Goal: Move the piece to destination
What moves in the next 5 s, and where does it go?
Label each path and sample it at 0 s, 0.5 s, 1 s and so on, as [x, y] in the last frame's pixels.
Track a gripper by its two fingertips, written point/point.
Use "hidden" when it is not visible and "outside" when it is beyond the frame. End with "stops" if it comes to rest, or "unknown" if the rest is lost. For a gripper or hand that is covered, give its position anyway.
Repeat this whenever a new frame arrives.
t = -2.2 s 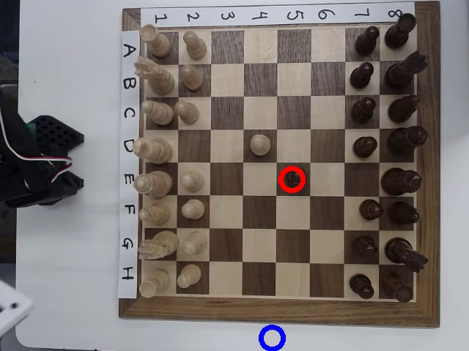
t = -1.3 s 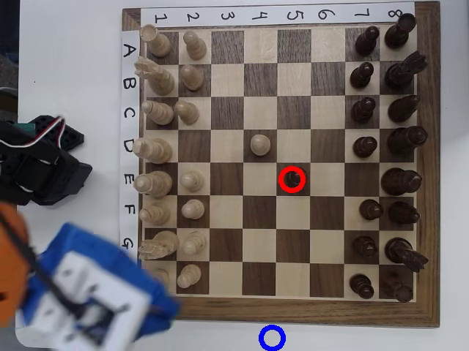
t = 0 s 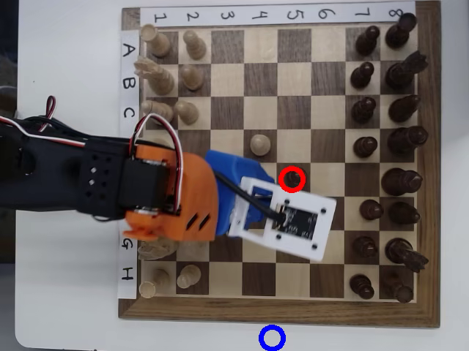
gripper: [284, 188]/[283, 191] [299, 180]/[294, 199] [302, 173]/[295, 201] [302, 158]/[296, 186] [307, 157]/[302, 185] [313, 162]/[308, 192] [322, 167]/[317, 198] [321, 167]/[316, 198] [318, 163]/[313, 190] [316, 158]/[311, 182] [311, 159]/[309, 173]

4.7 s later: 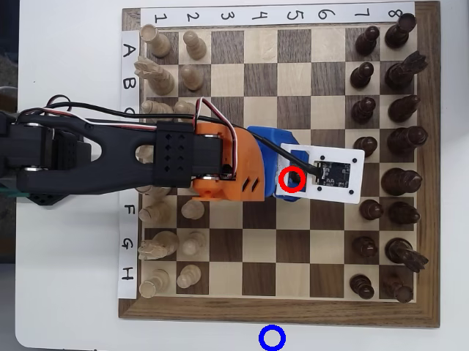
gripper: [315, 159]/[311, 180] [310, 159]/[309, 167] [311, 161]/[310, 167] [312, 169]/[311, 175] [323, 195]/[322, 202] [331, 250]/[329, 257] [318, 303]/[315, 311] [312, 339]/[308, 346] [294, 348]/outside [290, 344]/[287, 350] [289, 347]/outside

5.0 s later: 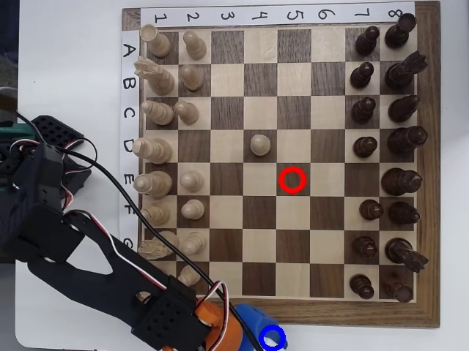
gripper: [289, 347]/outside [288, 350]/outside [296, 348]/outside [313, 342]/outside outside outside outside [2, 316]/[2, 317] [22, 287]/[22, 287] [34, 279]/[34, 279] [34, 280]/[34, 280]

